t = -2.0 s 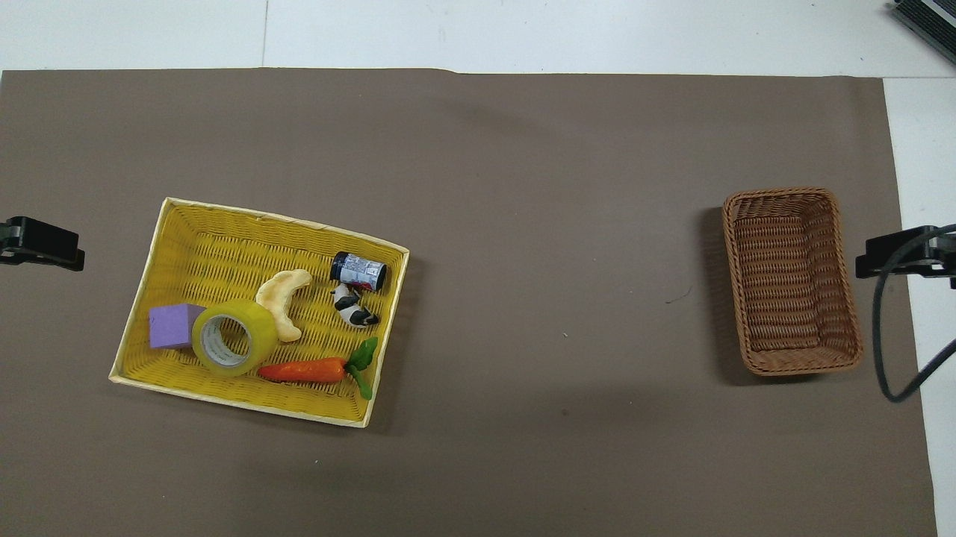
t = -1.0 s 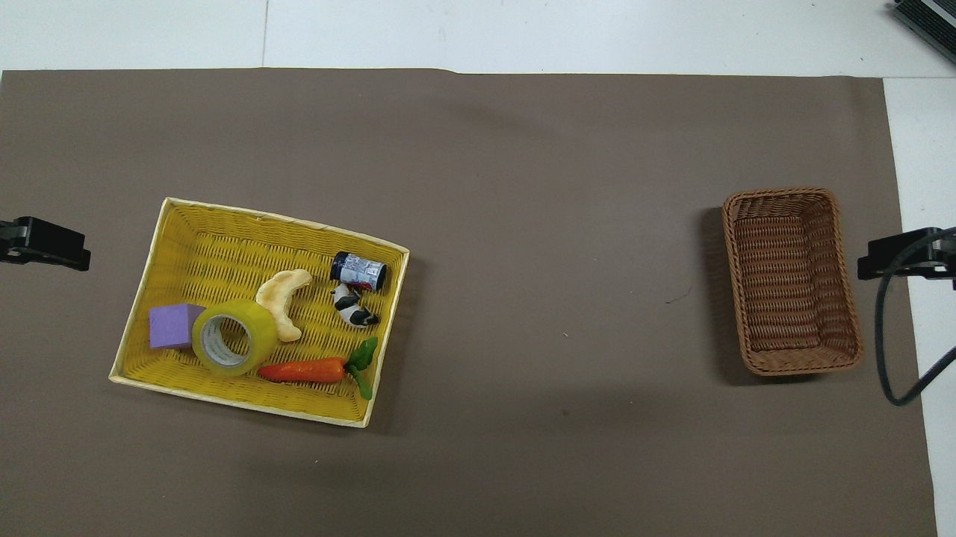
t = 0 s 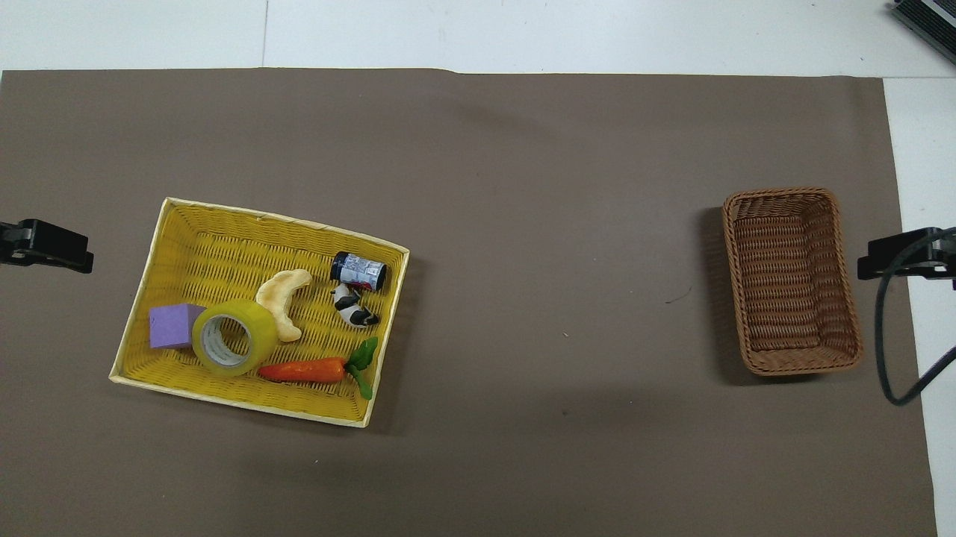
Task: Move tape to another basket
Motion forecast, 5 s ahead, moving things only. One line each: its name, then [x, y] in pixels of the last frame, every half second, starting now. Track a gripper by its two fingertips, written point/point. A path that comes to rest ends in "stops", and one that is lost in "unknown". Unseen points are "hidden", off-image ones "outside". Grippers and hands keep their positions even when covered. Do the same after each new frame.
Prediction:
yellow tape roll: [235, 337] [235, 337] [235, 337] [235, 337] [235, 337] [235, 337] [235, 337] [233, 338] [234, 338] [235, 330] [217, 305]
robot's left gripper: [78, 260]/outside [78, 258]/outside [99, 262]/[17, 259] [140, 271]/[68, 264] [173, 288]/[111, 273] [211, 313]/[163, 286] [228, 320]/[182, 291] [220, 330]/[177, 299] [222, 324]/[194, 302] [213, 319]/[201, 311] [175, 298]/[158, 294]
robot's right gripper: [955, 279]/[865, 269] [955, 279]/[865, 269] [955, 279]/[865, 269] [955, 279]/[865, 269] [955, 279]/[865, 269] [954, 279]/[865, 269] [954, 279]/[865, 269] [954, 279]/[865, 269] [954, 279]/[865, 269] [954, 279]/[865, 269] [895, 277]/[812, 272]

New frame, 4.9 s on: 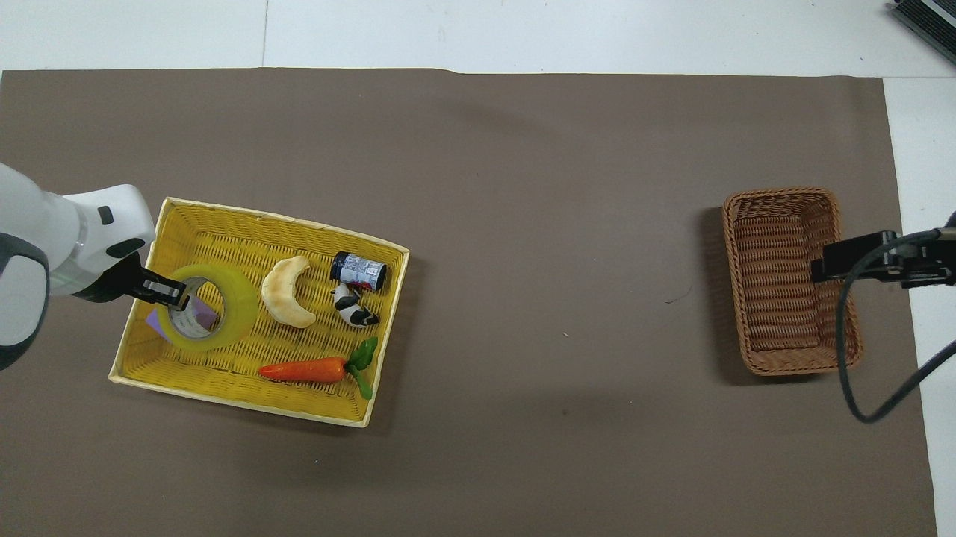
yellow tape roll: [206, 306] [307, 302] [403, 302] [485, 319] [543, 341] [563, 343] [581, 342] [631, 309] [727, 274] [778, 261] [797, 263]
robot's left gripper: [178, 300]/[162, 296] [247, 299]/[229, 301] [379, 309]/[361, 312] [454, 314]/[437, 320] [515, 350]/[497, 356] [543, 354]/[524, 361] [551, 349]/[532, 357] [535, 301]/[474, 336] [410, 261]/[348, 290] [258, 245]/[193, 258] [132, 264]/[53, 264]
robot's right gripper: [906, 277]/[821, 271] [816, 273]/[735, 279] [688, 300]/[618, 312] [632, 322]/[567, 332] [624, 329]/[560, 340] [617, 335]/[567, 345] [596, 336]/[594, 336] [627, 312]/[627, 312] [719, 284]/[719, 284] [795, 268]/[795, 268] [809, 267]/[809, 267]

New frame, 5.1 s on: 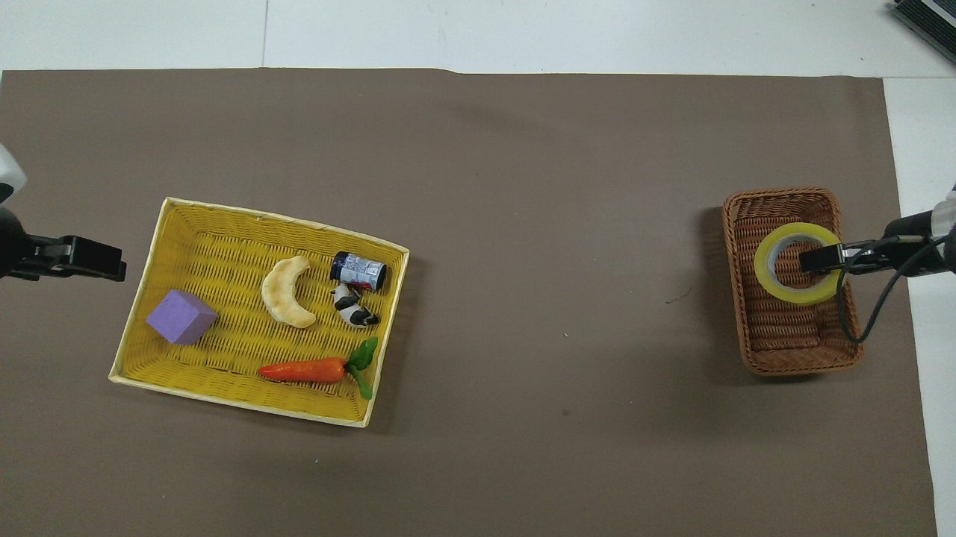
yellow tape roll: [799, 264] [787, 276] [786, 283] [788, 281] [790, 277] [790, 277] hidden [790, 277] stops
robot's left gripper: [115, 267]/[32, 267] [100, 273]/[14, 271] [101, 273]/[16, 272] [102, 273]/[16, 272] [92, 273]/[6, 273] stops
robot's right gripper: [808, 269]/[808, 269] [795, 282]/[795, 282] [793, 289]/[791, 289] [823, 268]/[789, 268] [833, 224]/[785, 231] [789, 227]/[732, 222] [746, 242]/[683, 226] [896, 262]/[817, 233] outside/[880, 252] outside/[873, 262] outside/[900, 270]

